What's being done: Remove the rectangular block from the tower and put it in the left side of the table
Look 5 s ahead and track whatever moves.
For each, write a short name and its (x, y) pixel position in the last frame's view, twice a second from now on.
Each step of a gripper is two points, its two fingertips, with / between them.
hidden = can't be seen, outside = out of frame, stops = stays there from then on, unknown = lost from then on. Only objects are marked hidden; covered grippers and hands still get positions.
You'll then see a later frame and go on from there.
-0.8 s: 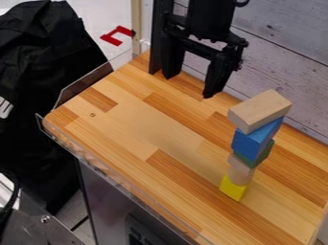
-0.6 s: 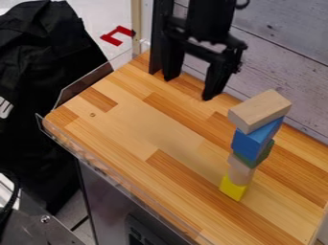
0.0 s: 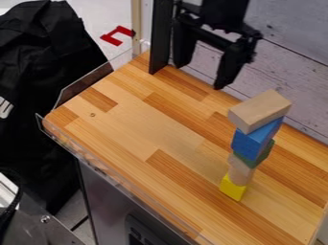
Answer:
rectangular wooden block: (259, 111) (259, 111) (258, 112) (258, 112) (260, 115) (259, 116) (253, 97) (219, 72) (179, 72) (155, 92) (154, 121)
black robot gripper: (181, 65)/(219, 87) (207, 67)/(247, 93) (229, 78)/(270, 108) (247, 88)/(289, 121) (248, 100)/(281, 125) (247, 105)/(274, 125) (240, 87)/(269, 105) (206, 64)/(234, 78) (167, 66)/(193, 76) (144, 89)/(167, 97) (142, 119)/(166, 124)

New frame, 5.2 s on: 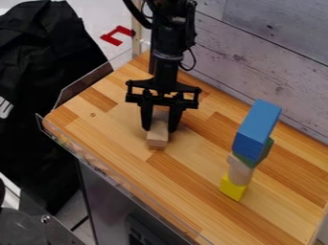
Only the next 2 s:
black robot gripper: (147, 128)/(172, 131) (151, 132)/(176, 134) (146, 137)/(177, 139) (149, 124)/(190, 129) (163, 104)/(208, 113)

